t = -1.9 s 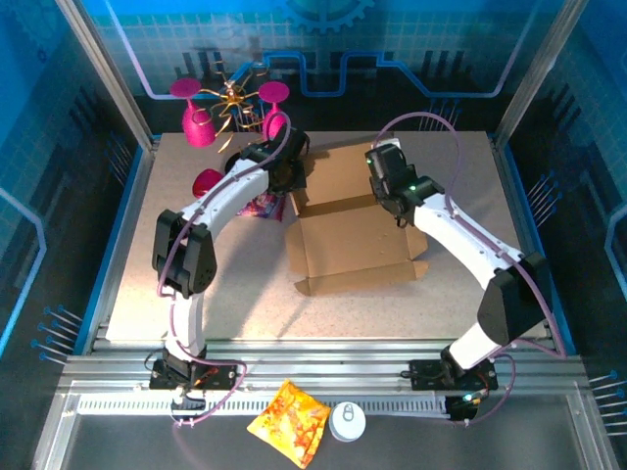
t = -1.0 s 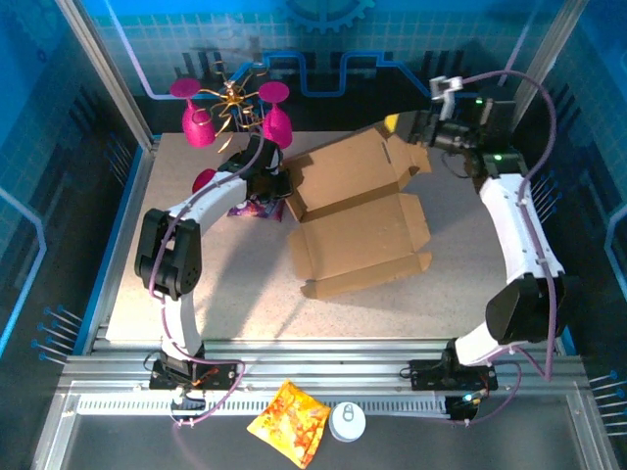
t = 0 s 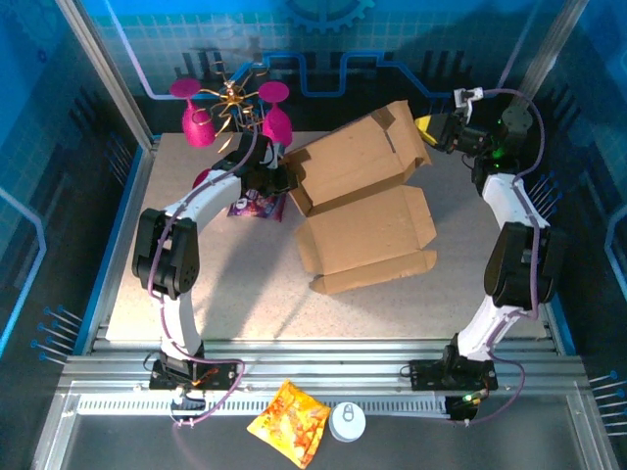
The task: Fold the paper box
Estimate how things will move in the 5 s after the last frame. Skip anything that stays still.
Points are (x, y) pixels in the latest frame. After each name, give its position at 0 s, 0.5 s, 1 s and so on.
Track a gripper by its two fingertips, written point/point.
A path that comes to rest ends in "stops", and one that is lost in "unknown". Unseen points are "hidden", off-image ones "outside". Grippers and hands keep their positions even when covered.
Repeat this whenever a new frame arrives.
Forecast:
brown cardboard box: (361, 202) (360, 203) (360, 204) (358, 204) (358, 204) (356, 209) (359, 211) (362, 212) stops
robot's right gripper: (415, 124)/(414, 127) (393, 141)/(398, 144) (392, 147)/(402, 146) (403, 141)/(416, 139) (403, 140)/(408, 145) (388, 149)/(396, 150) (380, 156)/(395, 151) (393, 153)/(399, 150) (403, 150)/(404, 150) stops

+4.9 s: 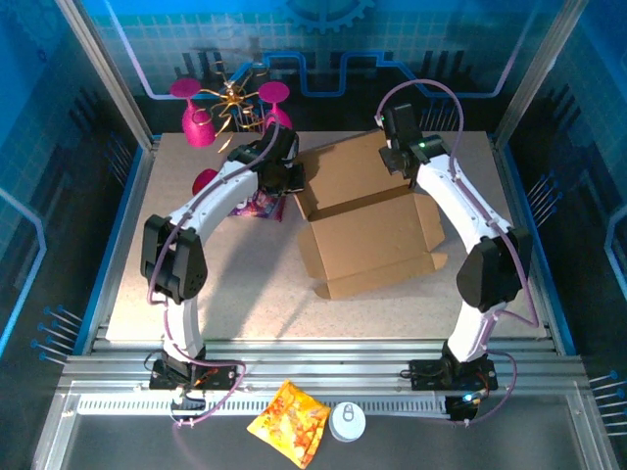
brown cardboard box: (365, 214) (361, 218) (367, 232) (373, 240) (373, 243) (372, 245) (372, 246) (369, 247) (361, 252) stops
robot's left gripper: (297, 188)/(299, 188) (294, 188)/(295, 188) (295, 196)/(307, 195) (301, 204)/(317, 202) (293, 213)/(305, 210) (296, 212)/(305, 210) (305, 221)/(307, 221) (303, 219)/(304, 219) stops
robot's right gripper: (404, 152)/(405, 152) (403, 158)/(404, 157) (402, 168)/(403, 168) (408, 181)/(409, 180) (406, 185)/(407, 185) (406, 186)/(406, 186) (404, 189)/(405, 188) (402, 189)/(403, 189) (394, 193)/(402, 189) (392, 215)/(408, 211) (400, 215)/(408, 213)

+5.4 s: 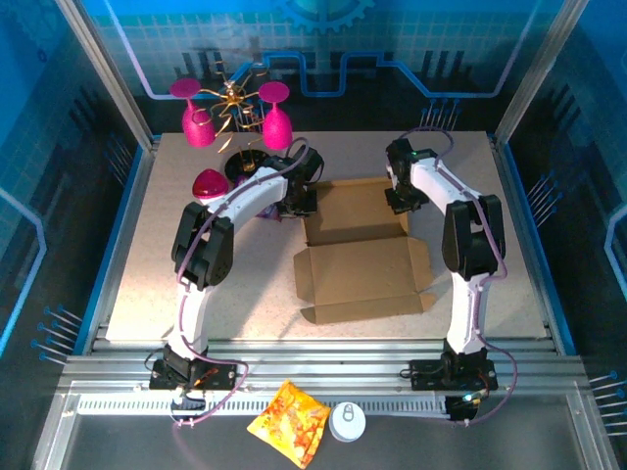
brown cardboard box: (361, 251) (363, 251) (364, 250) (364, 250) (364, 249) (364, 249) (364, 249) (369, 234) (375, 212) (378, 200) (381, 197)
robot's left gripper: (301, 216)/(301, 216) (302, 217)/(302, 217) (297, 219)/(310, 218) (299, 227)/(308, 225) (306, 227)/(307, 227) (299, 231)/(310, 230) (306, 231)/(307, 231) (307, 226)/(309, 226) (312, 210)/(313, 209) (316, 206)/(317, 205) (315, 205)/(316, 205)
robot's right gripper: (401, 212)/(407, 211) (402, 212)/(403, 212) (403, 209)/(404, 208) (403, 210)/(403, 210) (403, 210)/(403, 210) (403, 209)/(403, 209) (403, 209)/(404, 209) (391, 184)/(418, 182) (444, 196)/(464, 220) (421, 232)/(436, 253) (414, 231)/(417, 234)

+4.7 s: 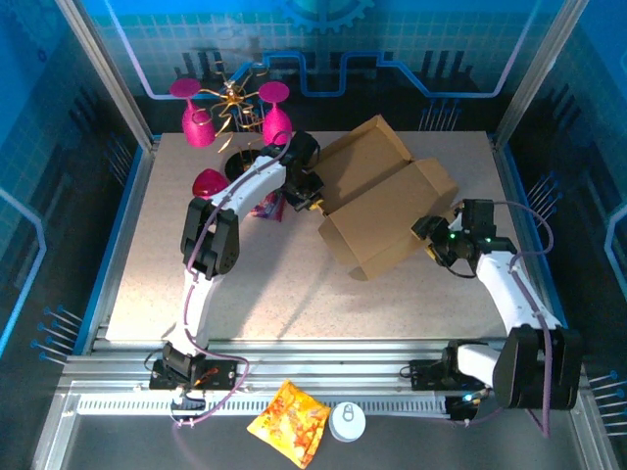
brown cardboard box: (379, 199) (383, 196) (387, 192) (391, 189) (376, 182) (367, 183) (367, 190) (365, 196) (363, 200) (360, 204) (359, 205)
robot's left gripper: (316, 206)/(317, 205) (315, 205)/(316, 204) (320, 224)/(336, 213) (322, 211)/(339, 199) (294, 156)/(313, 155) (298, 132)/(318, 142) (312, 151)/(328, 165) (307, 154)/(323, 169) (306, 148)/(323, 163) (300, 160)/(315, 180) (320, 159)/(331, 178)
robot's right gripper: (414, 230)/(426, 247) (417, 224)/(418, 224) (441, 202)/(441, 202) (448, 173)/(448, 173) (400, 136)/(400, 136) (384, 143)/(385, 143) (383, 151)/(383, 151) (382, 156)/(383, 155) (382, 158)/(382, 157) (383, 161)/(383, 161) (382, 163)/(382, 163)

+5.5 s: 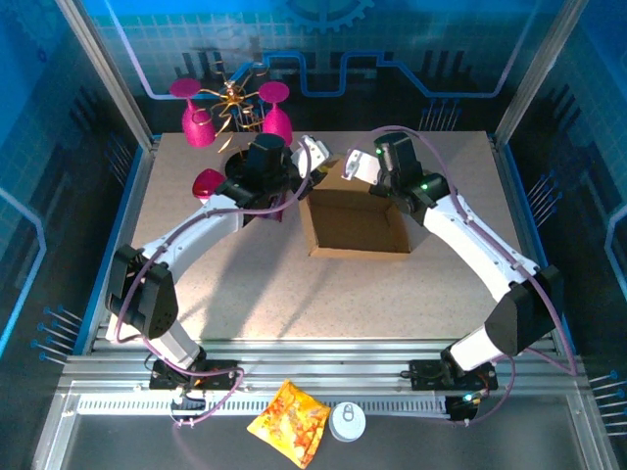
brown cardboard box: (358, 206) (357, 208) (351, 213) (340, 218) (338, 220) (338, 221) (336, 220) (332, 215) (328, 213) (323, 217) (316, 219)
robot's left gripper: (321, 163)/(325, 169) (323, 175)/(323, 175) (309, 186)/(310, 186) (289, 197)/(290, 197) (287, 198)/(287, 199) (286, 194)/(287, 194) (286, 185)/(286, 185) (284, 177)/(284, 177) (283, 172)/(284, 172) stops
robot's right gripper: (380, 165)/(380, 165) (370, 179)/(388, 157) (451, 131)/(473, 140) (422, 142)/(435, 157) (378, 151)/(389, 165) (379, 170)/(389, 187) (381, 175)/(388, 195) (379, 181)/(384, 202) (377, 182)/(380, 202) (377, 188)/(378, 210) (374, 194)/(373, 215)

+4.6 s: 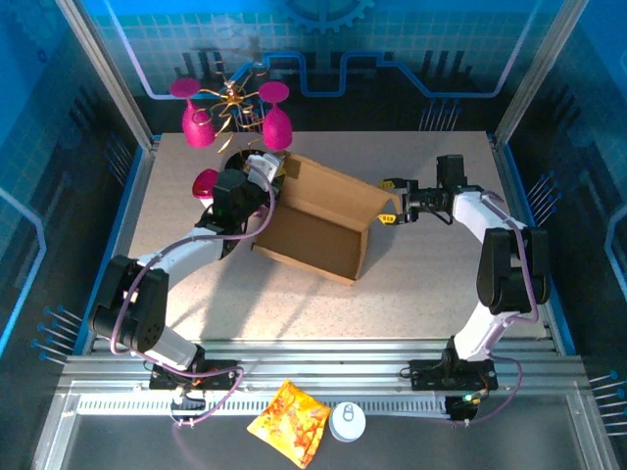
brown cardboard box: (321, 218) (314, 219) (311, 217) (312, 218) (315, 222) (317, 224) (321, 216) (331, 209) (343, 220) (345, 226) (346, 229)
robot's left gripper: (282, 170)/(283, 170) (276, 173)/(277, 174) (272, 170)/(274, 170) (272, 177)/(276, 178) (271, 186)/(289, 189) (269, 203)/(293, 204) (267, 222)/(290, 216) (228, 169)/(238, 151) (257, 178)/(267, 157) (277, 193)/(288, 172) (292, 204)/(301, 187)
robot's right gripper: (376, 191)/(377, 215) (372, 195)/(371, 215) (366, 200)/(365, 210) (368, 202)/(368, 203) (370, 204)/(370, 204) (372, 201)/(372, 201) (373, 203)/(373, 204) (385, 199)/(385, 199) (400, 202)/(400, 202) (399, 207)/(399, 207) (399, 207)/(399, 207)

